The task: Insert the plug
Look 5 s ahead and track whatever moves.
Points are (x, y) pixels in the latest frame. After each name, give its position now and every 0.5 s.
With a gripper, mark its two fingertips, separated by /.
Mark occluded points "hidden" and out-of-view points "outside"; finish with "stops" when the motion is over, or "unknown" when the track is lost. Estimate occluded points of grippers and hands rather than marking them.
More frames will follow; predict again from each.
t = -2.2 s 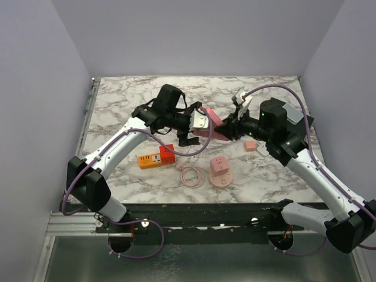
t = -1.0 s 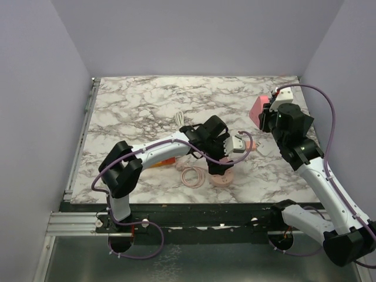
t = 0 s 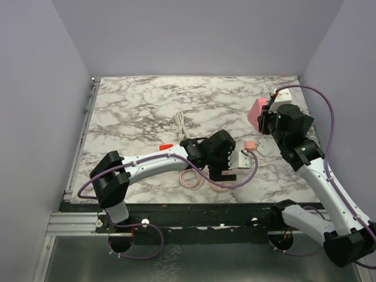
pink triangular power strip: (257, 115) (256, 115) (256, 116) (256, 116) (258, 117) (255, 124) (252, 131) (249, 135) (248, 137) (246, 138) (244, 139)
pink cube adapter: hidden (222, 167) (222, 167) hidden hidden hidden (217, 136) hidden hidden hidden hidden
round pink socket base: (220, 183) (220, 182) (220, 181) (220, 170) (231, 167) (225, 159) (219, 152) hidden hidden hidden hidden
coiled pink cable: (192, 179) (192, 179) (192, 177) (193, 168) (206, 157) (200, 150) (195, 143) hidden hidden hidden hidden
robot's left gripper: (223, 155)/(223, 177) (218, 154)/(224, 173) (216, 160)/(221, 178) (215, 153)/(216, 166) (229, 148)/(226, 161) (218, 136)/(215, 149) (211, 125)/(208, 144) (193, 129)/(192, 148) (188, 130)/(185, 152) (189, 146)/(181, 167) (196, 155)/(187, 173)
robot's right gripper: (261, 117)/(268, 116) (260, 117)/(266, 117) (260, 118)/(266, 117) (260, 117)/(266, 116) (263, 120)/(269, 119) (263, 122)/(270, 122) (259, 129)/(265, 128) (241, 145)/(245, 144) (224, 159)/(227, 159) (221, 154)/(223, 156) (220, 156)/(221, 160)

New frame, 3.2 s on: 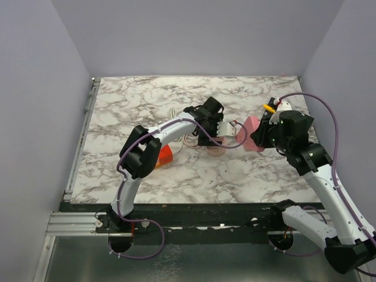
pink triangular power strip: (250, 135) (249, 136) (247, 137) (245, 139) (243, 140) (242, 141) (240, 142) (238, 144) (237, 145) (235, 146) (233, 148)
robot's left gripper: (208, 125)/(207, 144) (188, 121)/(187, 143) (187, 137)/(182, 159) (195, 152)/(185, 172) (199, 150)/(191, 168) (202, 144)/(198, 159) (201, 146)/(200, 151) (202, 142)/(201, 147) (200, 150)/(195, 168) (198, 151)/(195, 172) (198, 154)/(195, 175)
robot's right gripper: (253, 135)/(259, 134) (232, 156)/(236, 156) (221, 155)/(224, 156) (221, 157)/(222, 160) (220, 154)/(221, 158) (221, 152)/(221, 157) (223, 149)/(222, 154) (224, 150)/(223, 154) (223, 158)/(223, 162) (220, 159)/(221, 163) (219, 158)/(220, 161)

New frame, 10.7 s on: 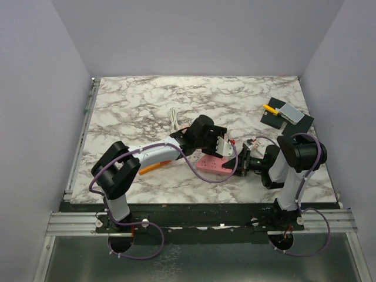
pink triangular power strip: (214, 163) (214, 163) (214, 163) (214, 162) (214, 159) (217, 155) stops
robot's left gripper: (220, 131)/(218, 146) (218, 133)/(216, 148) (219, 133)/(217, 149) (221, 134)/(218, 149) (216, 128)/(215, 146) (201, 141)/(199, 160) (201, 160)/(197, 173) (200, 156)/(199, 161) (201, 157)/(200, 160) (199, 160)/(199, 163) (200, 153)/(198, 166)
robot's right gripper: (222, 166)/(222, 169) (222, 164)/(222, 166) (223, 166)/(223, 169) (223, 166)/(223, 169) (224, 159)/(224, 163) stops

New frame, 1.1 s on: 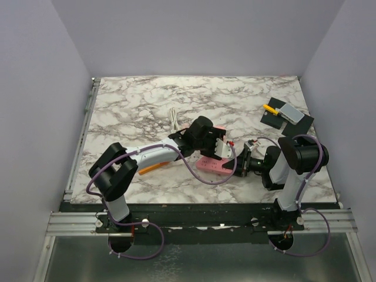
pink triangular power strip: (214, 163) (214, 161) (215, 159) (217, 155) stops
robot's left gripper: (219, 134)/(217, 149) (221, 134)/(218, 149) (215, 126)/(214, 144) (200, 146)/(197, 164) (201, 160)/(197, 172) (200, 156)/(199, 161) (200, 158)/(200, 160) (199, 160)/(198, 165) (200, 152)/(198, 166) (200, 157)/(200, 159) (201, 151)/(198, 169)
robot's right gripper: (223, 167)/(223, 169) (223, 166)/(223, 169) (224, 158)/(224, 162) stops

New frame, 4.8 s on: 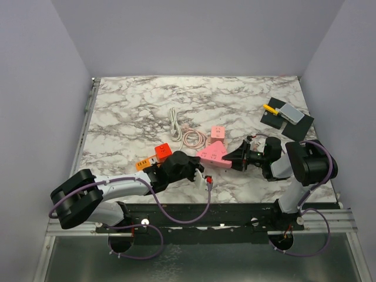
robot's left gripper: (200, 159)/(200, 159) (199, 151)/(196, 170) (200, 156)/(199, 160) (200, 156)/(198, 161) (201, 157)/(199, 162) stops

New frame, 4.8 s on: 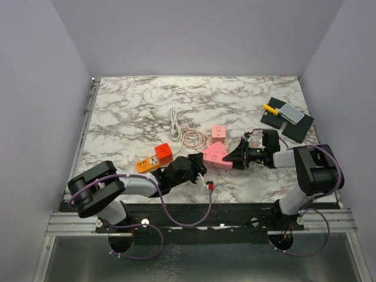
pink triangular power strip: (216, 156) (217, 156) (217, 156) (217, 156) (218, 156) (218, 157) (217, 158) (217, 159) (218, 157) (219, 156) (223, 159)
robot's left gripper: (203, 156)/(201, 161) (203, 156)/(201, 161) (203, 157)/(202, 162) (204, 157)/(202, 162) (204, 157)/(203, 162) (205, 158)/(203, 162) (205, 159)/(203, 164) (211, 161)/(208, 175) (209, 142)/(211, 159) (200, 137)/(200, 160) (207, 115)/(210, 138)
robot's right gripper: (223, 161)/(224, 164) (223, 161)/(224, 164) (223, 161)/(224, 164) (224, 161)/(225, 165) (224, 161)/(225, 164) (224, 163)/(225, 166) (225, 164)/(225, 167) (223, 166)/(224, 169) (224, 165)/(224, 168) (225, 163)/(227, 166) (229, 166)/(231, 168)

